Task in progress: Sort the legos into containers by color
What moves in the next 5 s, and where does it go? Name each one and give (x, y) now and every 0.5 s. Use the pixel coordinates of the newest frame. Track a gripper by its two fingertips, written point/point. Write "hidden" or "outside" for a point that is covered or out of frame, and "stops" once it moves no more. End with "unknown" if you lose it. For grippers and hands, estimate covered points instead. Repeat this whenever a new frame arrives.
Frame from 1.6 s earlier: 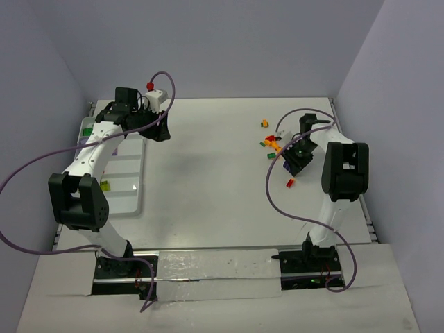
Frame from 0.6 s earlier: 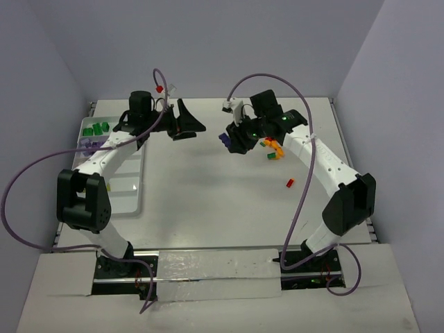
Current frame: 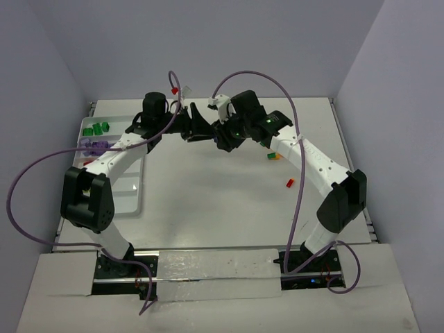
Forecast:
dark purple brick: hidden hidden hidden hidden (204, 149) (205, 154) (209, 158) (209, 158) (209, 160) (174, 145) (136, 129)
lime green brick: hidden hidden hidden hidden (210, 150) (211, 156) (214, 159) (214, 160) (214, 160) (223, 149) (232, 137)
robot's left gripper: (212, 136)/(218, 132) (214, 136)/(217, 133) (216, 138)/(219, 135) (215, 141)/(218, 139) (204, 152)/(205, 153) (208, 156)/(207, 158) (210, 156)/(210, 158) (211, 156)/(210, 158) (212, 155)/(212, 158) (194, 157)/(194, 160) (135, 124)/(141, 126)
robot's right gripper: (219, 146)/(224, 140) (219, 145)/(225, 140) (219, 145)/(225, 140) (212, 152)/(225, 139) (226, 149)/(233, 139) (217, 160)/(220, 153) (214, 160)/(216, 157) (214, 161)/(215, 158) (213, 162)/(214, 159) (229, 145)/(231, 143) (232, 139)/(235, 136)

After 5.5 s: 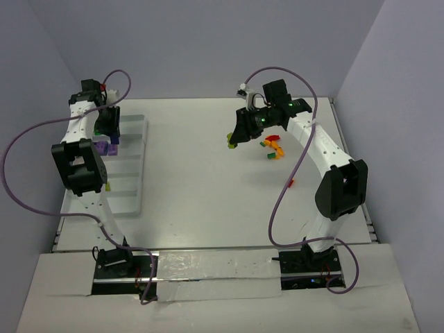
dark purple brick: (114, 139) (115, 144) (118, 146) (120, 148) (121, 150) hidden hidden hidden hidden hidden hidden
lime green brick: (232, 141) (232, 141) (224, 142) (217, 142) (211, 142) (209, 140) (208, 139) (186, 140) hidden hidden hidden
robot's left gripper: (112, 135)/(119, 135) (113, 141)/(120, 141) (114, 146)/(124, 146) (130, 127)/(140, 126) (186, 143)/(193, 149) (200, 145)/(211, 152) (206, 142)/(209, 144) (197, 143)/(200, 145) (134, 157)/(139, 158) (107, 171)/(112, 171) (103, 179)/(109, 179)
robot's right gripper: (230, 142)/(234, 140) (230, 142)/(234, 140) (229, 142)/(234, 140) (222, 142)/(226, 140) (209, 146)/(212, 147) (208, 138)/(211, 141) (206, 139)/(210, 142) (204, 135)/(213, 144) (227, 127)/(243, 124) (250, 131)/(271, 124) (248, 141)/(268, 133)

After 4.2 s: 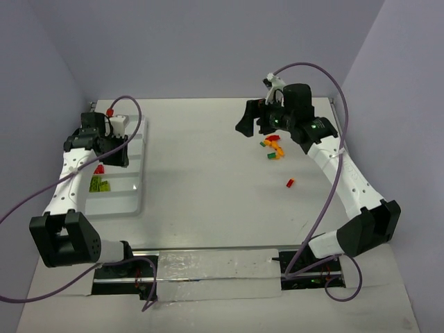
small red brick: (290, 183) (290, 183) (290, 183) (290, 183) (290, 183) (290, 183) (290, 183) (290, 183) (292, 184) (284, 173) (241, 164)
tiny orange brick: (293, 180) (293, 180) (293, 180) (293, 180) (293, 180) (293, 180) (293, 180) (293, 180) hidden hidden (223, 157)
robot's left gripper: (122, 163)/(128, 163) (105, 173)/(111, 173) (104, 179)/(109, 180) (107, 182)/(112, 182) (102, 176)/(116, 177) (136, 124)/(151, 130) (151, 137)/(165, 143) (150, 140)/(164, 146) (150, 143)/(164, 148) (154, 144)/(169, 150) (182, 151)/(187, 156)
robot's right gripper: (237, 127)/(256, 122) (250, 135)/(270, 127) (248, 141)/(267, 133) (249, 143)/(268, 134) (251, 142)/(270, 134) (276, 149)/(289, 145) (288, 172)/(299, 171) (285, 180)/(296, 181) (289, 184)/(293, 184) (287, 178)/(290, 178) (239, 154)/(241, 153)

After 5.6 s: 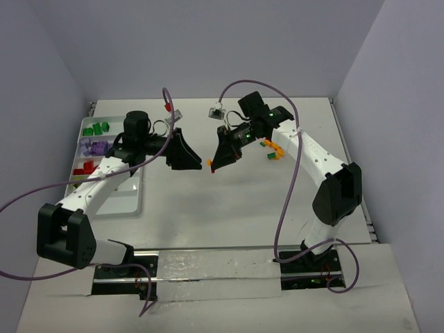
small red brick: (213, 168) (211, 170) (210, 171) (212, 167) (215, 159) (216, 157) (216, 157) (214, 153) (209, 146) (206, 144) (205, 144)
tiny orange brick: (209, 162) (206, 164) (206, 165) (204, 166) hidden hidden hidden (81, 202) hidden hidden hidden
robot's left gripper: (202, 160)/(202, 166) (208, 164)/(208, 170) (208, 166)/(208, 167) (188, 167)/(188, 169) (118, 187)/(121, 188) (80, 206)/(84, 206) (81, 208)/(86, 208) (76, 183)/(91, 182) (170, 149)/(179, 156) (192, 149)/(200, 155) (202, 147)/(208, 151)
robot's right gripper: (211, 168)/(211, 166) (208, 170)/(209, 168) (208, 171)/(208, 169) (213, 162)/(213, 161) (214, 158)/(215, 156) (215, 156)/(215, 155) (215, 156)/(216, 155) (214, 153)/(215, 152) (208, 142)/(209, 143) (205, 142)/(207, 144) (203, 142)/(204, 144)

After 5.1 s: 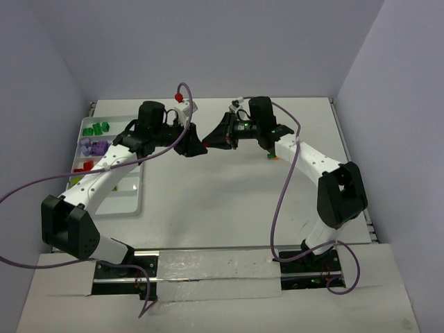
small red brick: (205, 144) (204, 144) hidden hidden hidden hidden hidden (106, 161) (110, 170) stops
robot's left gripper: (203, 147)/(207, 150) (205, 147)/(205, 147) (184, 149)/(184, 149) (109, 167)/(109, 167) (93, 162)/(93, 162) (99, 163)/(99, 163) (101, 166)/(101, 166) (102, 165)/(106, 166) (95, 152)/(108, 154) (123, 113)/(143, 121) (141, 123)/(157, 130)
robot's right gripper: (203, 142)/(204, 144) (202, 141)/(204, 143) (205, 134)/(213, 144) (220, 122)/(232, 126) (223, 122)/(236, 125) (226, 126)/(240, 127) (234, 131)/(250, 127) (237, 133)/(253, 128) (243, 134)/(261, 127) (272, 144)/(285, 139) (274, 156)/(279, 147)

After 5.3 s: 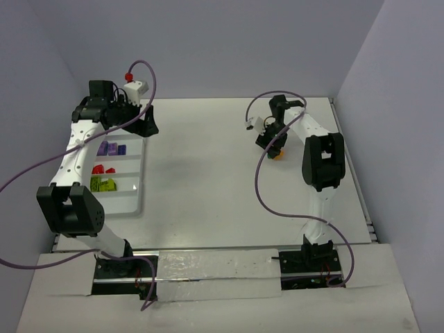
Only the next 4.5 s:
small dark green brick: (271, 155) (271, 155) (271, 156) (254, 143) (231, 125) (218, 128) (217, 131) (217, 132) (221, 127) (221, 118)
small orange brick: (277, 156) (277, 156) (276, 158) (256, 147) (231, 132) (215, 133) hidden (213, 136) (193, 144) hidden
robot's left gripper: (142, 124)/(158, 131) (143, 124)/(159, 131) (143, 124)/(159, 130) (151, 133)/(165, 138) (176, 143)/(187, 145) (200, 141)/(210, 142) (208, 135)/(216, 136) (213, 135)/(215, 135) (200, 144)/(202, 144) (119, 162)/(121, 162)
robot's right gripper: (272, 158)/(276, 149) (272, 159)/(274, 152) (272, 159)/(273, 156) (261, 149)/(262, 147) (229, 127)/(231, 127) (216, 129)/(218, 130) (214, 132)/(216, 133) (215, 132)/(217, 133) (218, 129)/(220, 131) (220, 121)/(222, 122)

